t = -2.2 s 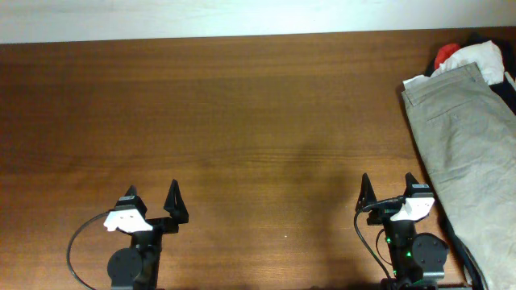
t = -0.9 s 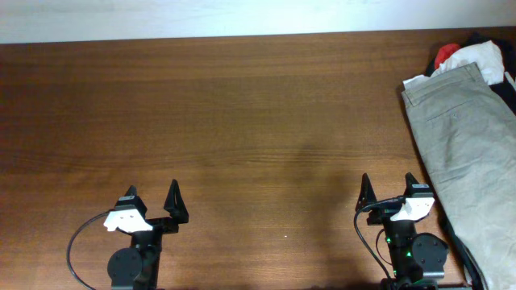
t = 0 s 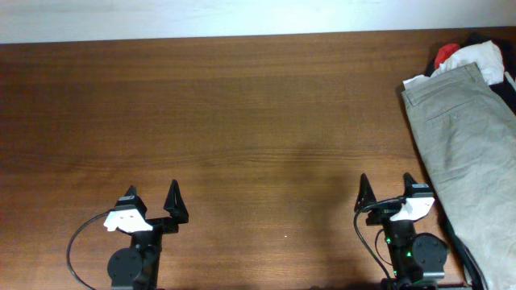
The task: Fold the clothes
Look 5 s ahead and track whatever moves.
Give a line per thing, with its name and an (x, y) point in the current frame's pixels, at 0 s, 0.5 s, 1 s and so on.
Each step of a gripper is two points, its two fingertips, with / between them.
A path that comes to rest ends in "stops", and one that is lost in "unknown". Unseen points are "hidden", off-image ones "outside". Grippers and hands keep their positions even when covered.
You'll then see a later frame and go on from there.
khaki shorts: (473, 165) (473, 165) (473, 165) (473, 165) (456, 166) (354, 159) (277, 160) (272, 162) (270, 153) (261, 140) (259, 142)
robot's right gripper: (364, 175)/(404, 174) (350, 178)/(376, 164) (399, 87)/(441, 91) (415, 115)/(422, 115) (411, 108)/(411, 109) (260, 103)/(260, 102) (223, 133)/(251, 129) (356, 157)/(379, 168) (358, 164)/(358, 164) (336, 122)/(336, 122) (346, 145)/(382, 163)

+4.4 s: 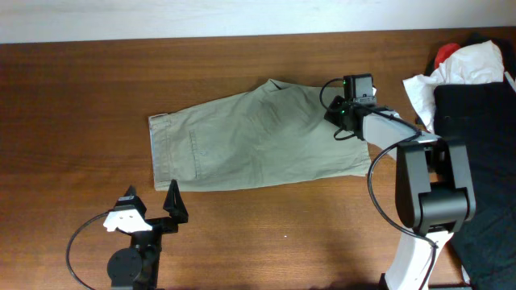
khaki shorts: (261, 139) (259, 142) (258, 143) (258, 143) (258, 143) (251, 145) (236, 143) (232, 137) (239, 135) (235, 133) (263, 139)
robot's left gripper: (129, 187)/(169, 180) (129, 187)/(169, 180) (129, 187)/(169, 180) (132, 170)/(174, 170) (128, 140)/(165, 133) (159, 154)/(167, 153) (120, 124)/(120, 124) (223, 97)/(223, 97) (192, 111)/(192, 111) (159, 93)/(159, 93) (259, 102)/(259, 102)
robot's right gripper: (337, 116)/(337, 116) (346, 133)/(381, 151) (361, 176)/(405, 192) (350, 167)/(393, 181) (350, 169)/(393, 180) (350, 169)/(393, 179) (328, 157)/(366, 164) (303, 163)/(336, 168) (325, 161)/(357, 170) stops

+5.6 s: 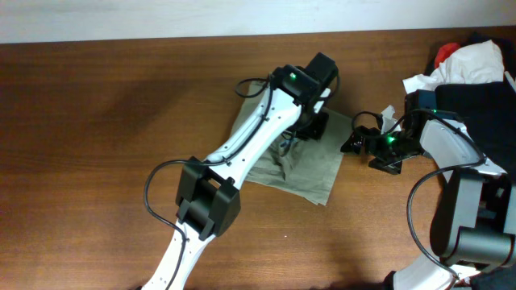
khaki shorts: (289, 144) (289, 143) (289, 142) (204, 130) (88, 101) (108, 81) (100, 83) (98, 81) (102, 78) stops
robot's left gripper: (308, 133)/(309, 133) (254, 112)/(278, 113) (233, 125)/(251, 126) (171, 107)/(171, 107) (41, 156)/(41, 156) (97, 118)/(97, 118) (65, 130)/(65, 130) (107, 113)/(108, 98) (101, 126)/(106, 105) (83, 86)/(102, 63) (110, 91)/(147, 64)
robot's right gripper: (342, 150)/(369, 164) (346, 145)/(371, 162) (328, 152)/(357, 164) (328, 150)/(357, 161) (328, 150)/(357, 161) (328, 150)/(357, 161) (328, 150)/(357, 161) (328, 150)/(357, 161) (328, 150)/(357, 161) (317, 139)/(339, 149) (373, 236)/(420, 214)

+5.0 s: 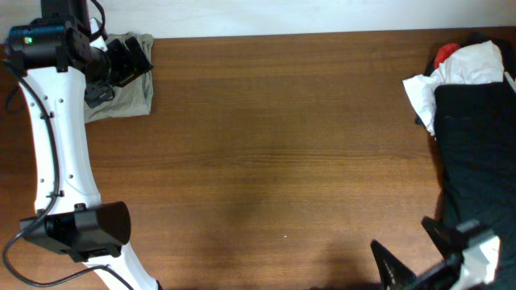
robot's left gripper: (110, 91)/(147, 64) (110, 90)/(147, 64) (110, 90)/(147, 64) (110, 91)/(147, 64) (110, 90)/(147, 64) (116, 100)/(162, 80) (121, 161)/(170, 158) (112, 190)/(157, 181) stops
robot's right gripper: (373, 236)/(420, 214) (378, 241)/(429, 221) (367, 230)/(417, 207) (344, 182)/(385, 165) (349, 181)/(389, 171) stops

